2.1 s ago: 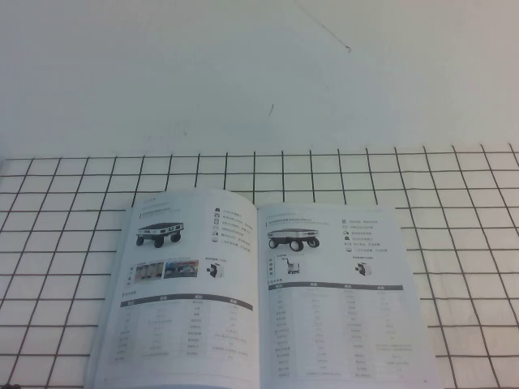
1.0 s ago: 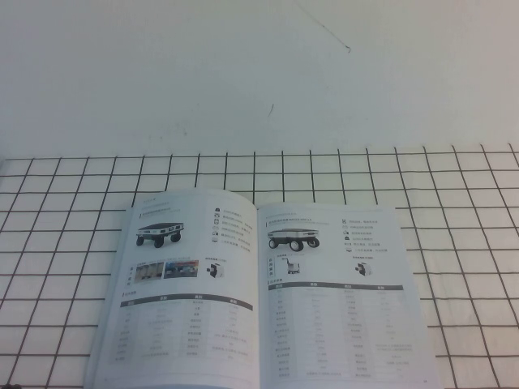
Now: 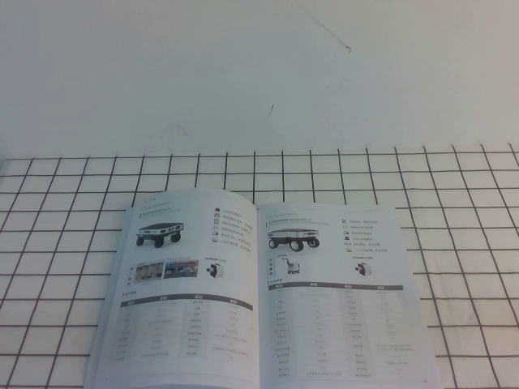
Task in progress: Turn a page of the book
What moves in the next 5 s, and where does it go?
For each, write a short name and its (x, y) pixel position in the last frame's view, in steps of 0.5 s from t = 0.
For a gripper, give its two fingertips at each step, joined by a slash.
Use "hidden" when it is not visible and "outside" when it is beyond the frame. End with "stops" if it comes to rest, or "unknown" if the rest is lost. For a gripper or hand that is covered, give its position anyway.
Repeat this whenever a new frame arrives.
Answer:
left gripper: outside outside outside (46, 251)/(43, 289) (151, 237)/(151, 245) (204, 263)/(200, 274) (245, 286)/(241, 296) (286, 309)/(281, 318) (327, 331)/(321, 340) stops
right gripper: outside outside outside outside outside outside outside outside (443, 276)/(446, 289) (413, 296)/(417, 309) (404, 295)/(407, 307)

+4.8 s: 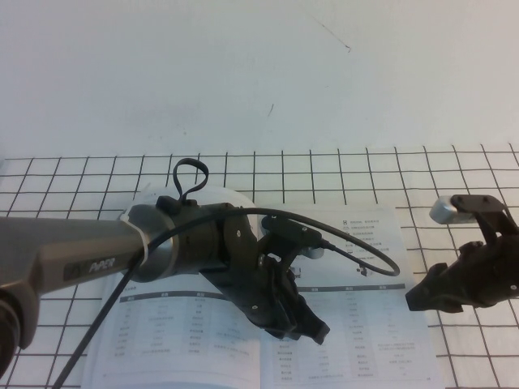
open book: (262, 295) (262, 295) (262, 295) (262, 295) (262, 295) (262, 295) (261, 295) (251, 294) (241, 292) (237, 289) (234, 287)
left gripper: (327, 331)/(321, 340) (327, 331)/(321, 340) (327, 331)/(321, 340) (327, 332)/(321, 340) (326, 332)/(321, 341) (326, 332)/(320, 341) (325, 332)/(319, 341) (324, 316)/(318, 326) (333, 301)/(325, 310) (356, 304)/(344, 309) (369, 310)/(355, 312)
right gripper: (407, 295)/(410, 307) (399, 295)/(402, 307) (391, 284)/(393, 296) (389, 285)/(392, 297) (396, 287)/(399, 299) (400, 292)/(404, 304) (396, 290)/(399, 302) (380, 281)/(383, 293) (365, 268)/(367, 281) (356, 253)/(358, 266) (349, 240)/(351, 253)

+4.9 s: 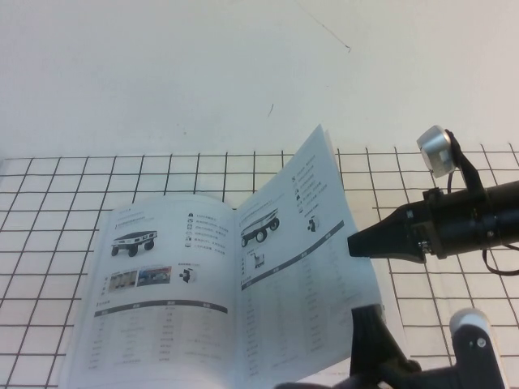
open book: (234, 287) (234, 287) (234, 288) (232, 292) (226, 289) (224, 284) (223, 281) stops
left gripper: (374, 307)/(359, 309) (351, 322)/(339, 325) (332, 332)/(322, 336) (326, 324)/(315, 328) (312, 310)/(302, 315) (315, 311)/(305, 316) (316, 309)/(306, 314) (304, 286)/(294, 290) (254, 241)/(242, 246) (199, 237)/(189, 245) (191, 281)/(183, 290)
right gripper: (349, 240)/(351, 253) (348, 240)/(350, 253) (357, 242)/(360, 255) (408, 251)/(412, 264) (457, 271)/(462, 284) (413, 303)/(416, 315) (380, 326)/(382, 336) (374, 327)/(377, 337) (373, 325)/(376, 337) (375, 321)/(378, 333) (379, 311)/(382, 323)

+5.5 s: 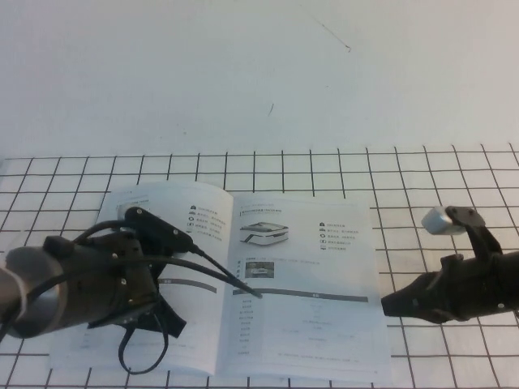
left gripper: (183, 324)/(177, 335) (112, 232)/(127, 286) (70, 331)/(71, 338) (49, 380)/(42, 381) (56, 386)/(46, 381) (27, 361)/(16, 355) outside outside outside outside outside
right gripper: (383, 301)/(386, 314) (441, 199)/(477, 247) outside outside outside outside outside outside outside outside outside

